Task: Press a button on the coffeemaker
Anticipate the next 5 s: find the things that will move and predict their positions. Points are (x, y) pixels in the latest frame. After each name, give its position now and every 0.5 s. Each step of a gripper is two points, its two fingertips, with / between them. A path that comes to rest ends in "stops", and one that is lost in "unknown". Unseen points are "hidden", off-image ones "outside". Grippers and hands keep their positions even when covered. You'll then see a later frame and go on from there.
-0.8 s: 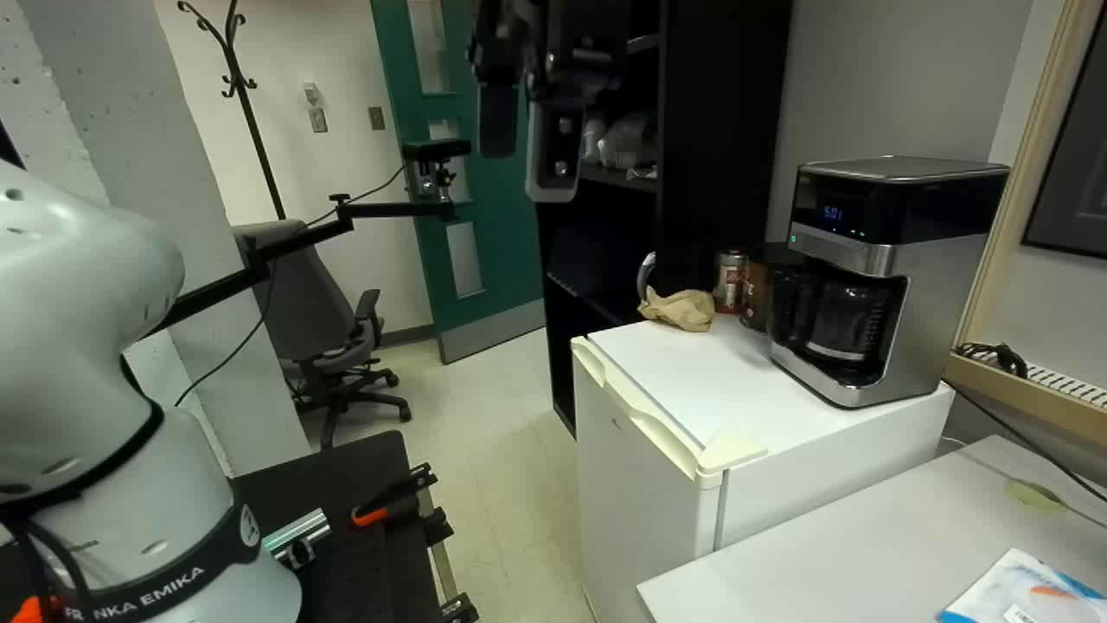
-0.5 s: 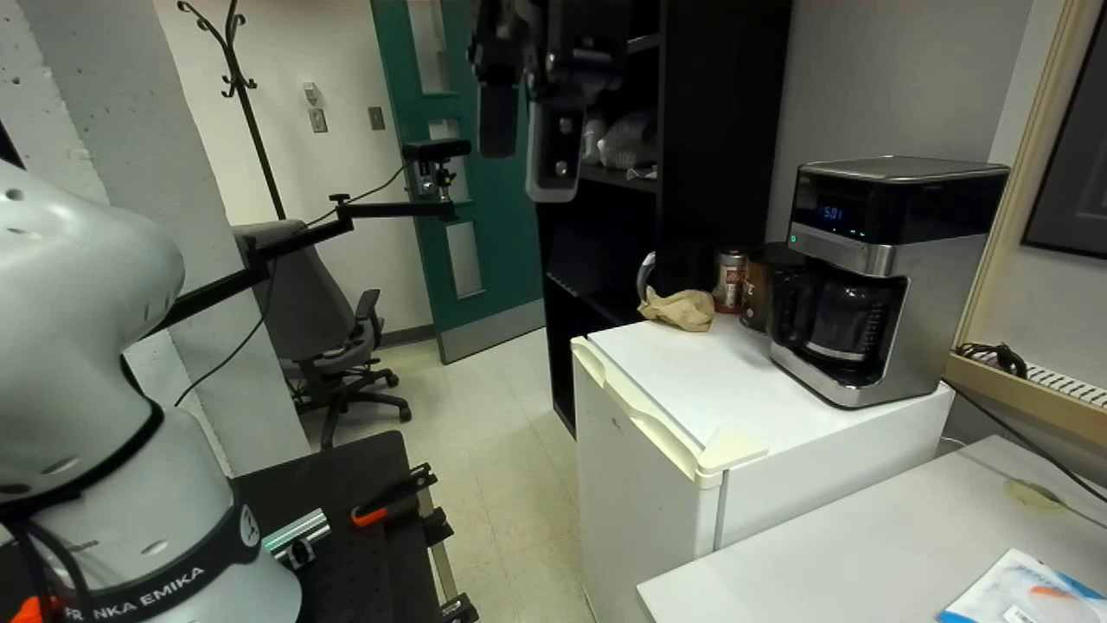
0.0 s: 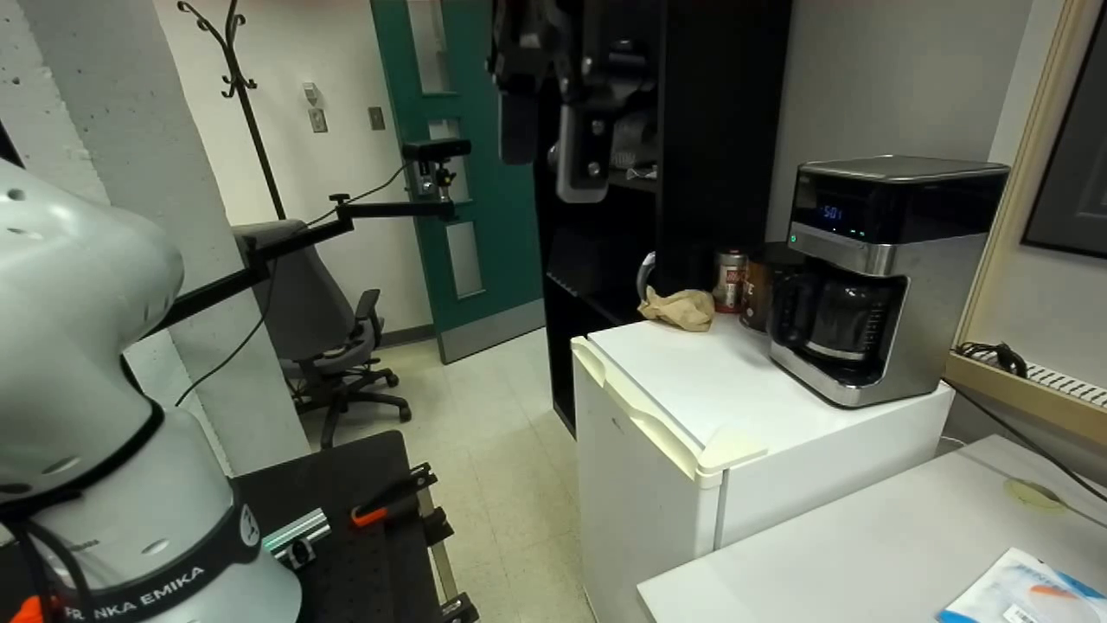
gripper: (577, 212)/(521, 176) (749, 236)/(651, 227) (826, 258)/(728, 264) (809, 275)/(768, 281) (813, 256)/(813, 256) (842, 235)/(842, 236) (846, 237)/(845, 237) (850, 248)/(850, 248) stops

